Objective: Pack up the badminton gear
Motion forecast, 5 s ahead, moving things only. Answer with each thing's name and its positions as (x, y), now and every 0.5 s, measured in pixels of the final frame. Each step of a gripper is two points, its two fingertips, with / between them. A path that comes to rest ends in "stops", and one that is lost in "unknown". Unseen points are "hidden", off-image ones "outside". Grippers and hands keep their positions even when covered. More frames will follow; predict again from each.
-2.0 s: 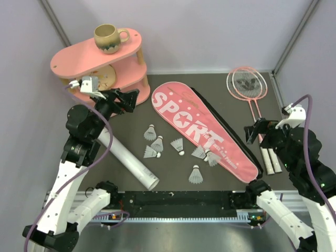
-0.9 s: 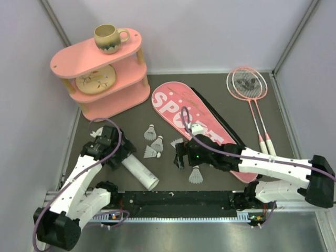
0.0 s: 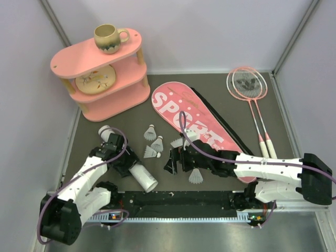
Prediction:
white shuttlecock tube: (128, 159) (127, 144) (130, 146) (132, 148) (131, 152) (136, 146) (141, 137) (143, 125) (140, 127) (138, 131) (139, 133)
clear round tube lid: (152, 187) (148, 178) (154, 171) (155, 170) (156, 167) (161, 159) (167, 150) (171, 132) (170, 126) stops
robot's left gripper: (132, 173)/(141, 164) (131, 159)/(139, 151) (136, 158)/(142, 147) (138, 159)/(144, 148) (139, 162)/(146, 148) (138, 154)/(148, 144) (147, 155)/(155, 147) (143, 142)/(152, 143) (150, 129)/(163, 144) (153, 120)/(163, 137) (157, 122)/(165, 137)
robot's right gripper: (164, 167)/(179, 161) (162, 169)/(175, 161) (155, 174)/(166, 163) (159, 164)/(164, 160) (161, 162)/(161, 162) (165, 156)/(165, 156) (171, 148)/(171, 148) (176, 132)/(176, 132) (173, 127)/(173, 127) stops

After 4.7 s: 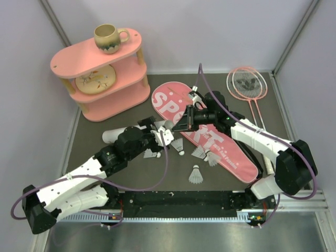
white shuttlecock tube: (138, 132) (140, 135) (140, 138) (139, 140) (139, 141) (139, 141) (141, 141) (140, 141) (135, 140) (133, 142) (133, 142)
clear round tube lid: (169, 125) (170, 129) (170, 129) (170, 128) (170, 128) (171, 128) (173, 127) (186, 117) (235, 118) (241, 122) hidden
robot's left gripper: (156, 119)/(165, 136) (156, 122)/(165, 138) (157, 124)/(165, 137) (156, 124)/(165, 136) (157, 124)/(165, 137) (157, 125)/(166, 137) (158, 124)/(167, 137) (158, 124)/(167, 136) (148, 119)/(159, 129) (146, 120)/(157, 131) (145, 120)/(157, 130)
robot's right gripper: (172, 130)/(172, 130) (174, 130)/(174, 130) (174, 131)/(176, 132) (179, 117)/(183, 117) (167, 121)/(169, 121) (163, 125)/(165, 125) (166, 125)/(166, 125) (182, 115)/(182, 115) (233, 113)/(233, 113) (237, 118)/(237, 118) (220, 127)/(231, 130)

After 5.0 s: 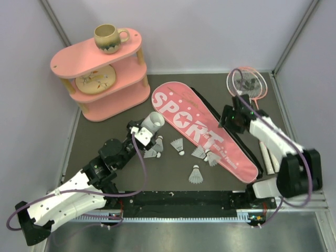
white shuttlecock tube: (133, 142) (133, 142) (132, 142) (132, 142) (131, 141) (132, 142) (134, 143) (137, 144) (141, 145) stops
white shuttlecock: (196, 175) (196, 175) (196, 175) (196, 175) (196, 175) hidden (202, 144) (189, 135) (174, 130) (168, 132) (167, 133)
robot's left gripper: (145, 120)/(157, 130) (144, 119)/(156, 129) (144, 119)/(156, 129) (144, 119)/(155, 129) (142, 119)/(154, 129) (142, 119)/(154, 129) (145, 120)/(156, 131) (152, 124)/(162, 135) (157, 128)/(165, 141) stops
robot's right gripper: (220, 126)/(232, 130) (207, 157)/(216, 164) (205, 160)/(217, 164) (194, 174)/(208, 170) (199, 175)/(209, 167) (195, 166)/(198, 164) (199, 152)/(199, 152) (187, 131)/(187, 131) (177, 127)/(177, 127) (169, 131)/(173, 130) (172, 129)/(181, 125)

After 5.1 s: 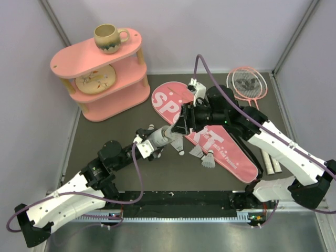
white shuttlecock tube: (143, 147) (140, 148) (139, 148) (137, 147) (134, 144) (133, 143) (132, 143) (133, 143) (134, 144) stops
white shuttlecock: (167, 133) (162, 135) (160, 135) (158, 133) (155, 126) (153, 125) (152, 124) (153, 125) (155, 127) (157, 128) hidden
white shuttlecock: (197, 152) (197, 152) (197, 152) (197, 152) (197, 152) (197, 153) (196, 151) (189, 141) (178, 125) (166, 121) (160, 127)
robot's left gripper: (158, 131)/(166, 144) (157, 131)/(165, 144) (155, 130)/(163, 143) (156, 129)/(164, 142) (147, 123)/(157, 134) (145, 122)/(156, 133) (145, 122)/(156, 133) (146, 123)/(157, 133) (149, 124)/(159, 136) stops
robot's right gripper: (172, 129)/(180, 125) (160, 135)/(168, 132) (153, 136)/(164, 132) (181, 126)/(195, 119) (191, 133)/(208, 136) (192, 143)/(205, 146) (197, 147)/(199, 148) (198, 133)/(198, 133) (189, 106)/(189, 106) (167, 112)/(167, 112) (166, 123)/(172, 122)

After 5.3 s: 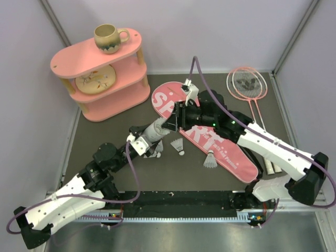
white shuttlecock: (211, 160) (211, 160) (211, 160) (210, 160) (210, 160) (210, 159) (209, 158) (201, 141) (187, 125) (170, 125) (164, 126)
robot's right gripper: (162, 126)/(168, 124) (153, 130)/(161, 128) (181, 121)/(195, 118) (196, 154)/(211, 158) (202, 160)/(215, 169) (205, 149)/(212, 158) (207, 153)/(210, 156) (205, 147)/(205, 147) (191, 117)/(191, 117) (168, 126)/(168, 126) (163, 126)/(171, 120)

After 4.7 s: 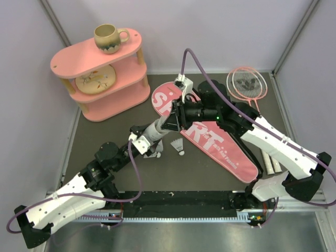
white shuttlecock: (163, 125) (164, 126) (161, 127) (158, 127) (157, 126) (156, 125) (156, 125) (157, 126) (159, 127) hidden hidden
white shuttlecock: (178, 146) (178, 146) (178, 146) (178, 146) (178, 146) (179, 147) (177, 147) (173, 131) (170, 114) (162, 124) (161, 125)
robot's right gripper: (161, 127)/(165, 124) (175, 120)/(185, 114) (157, 130)/(169, 125) (164, 126)/(177, 122) (183, 125)/(198, 131) (179, 138)/(188, 142) (184, 143)/(184, 143) (187, 123)/(187, 123) (175, 102)/(175, 102) (163, 112)/(166, 112) (161, 123)/(167, 122)

